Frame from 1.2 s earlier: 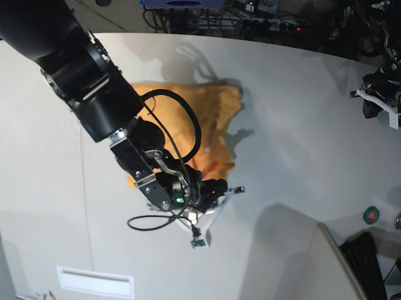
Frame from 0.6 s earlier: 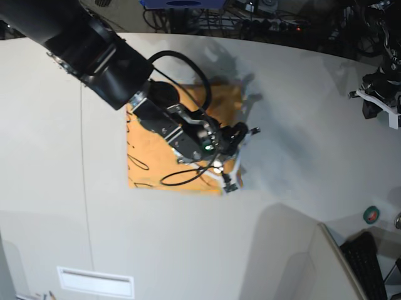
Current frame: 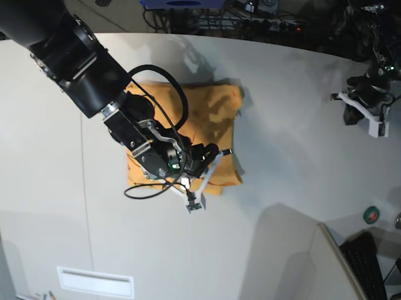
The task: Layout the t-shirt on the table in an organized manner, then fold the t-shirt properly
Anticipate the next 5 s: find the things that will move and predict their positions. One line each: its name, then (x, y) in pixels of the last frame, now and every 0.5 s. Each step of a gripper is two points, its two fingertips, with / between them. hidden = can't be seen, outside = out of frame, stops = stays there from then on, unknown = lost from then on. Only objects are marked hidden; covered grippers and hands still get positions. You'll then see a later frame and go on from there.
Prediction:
yellow t-shirt: (182, 137) (182, 137) (181, 137) (181, 129) (203, 108) (200, 106) (198, 104) stops
robot's left gripper: (348, 123)/(348, 123) (283, 148)/(252, 145) (225, 147)/(197, 147) (201, 140)/(198, 139) (217, 129)/(218, 125) (189, 123)/(191, 119) (195, 159)/(201, 129) (252, 148)/(252, 148) (326, 96)/(326, 96) (278, 103)/(277, 103) (229, 77)/(229, 77)
robot's right gripper: (200, 175)/(200, 175) (99, 193)/(99, 193) (56, 175)/(56, 175) (37, 157)/(37, 157) (38, 149)/(38, 149) (40, 138)/(40, 138) (48, 134)/(48, 134) (83, 137)/(83, 137) (164, 113)/(164, 113) (160, 93)/(160, 93) (154, 77)/(154, 77)

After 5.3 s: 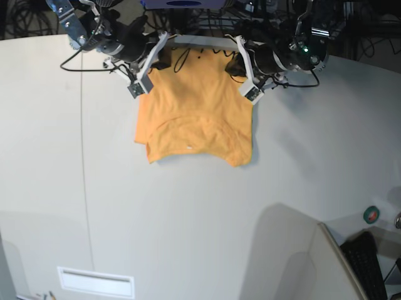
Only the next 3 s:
yellow t-shirt: (198, 104) (185, 117) (178, 124) stops
robot's left gripper: (228, 70)/(228, 70) (213, 87)/(213, 87) (217, 103)/(217, 103) (256, 33)/(256, 33) outside outside outside
robot's right gripper: (167, 70)/(167, 70) (152, 80)/(152, 80) (137, 86)/(136, 86) (78, 27)/(77, 27) outside outside outside

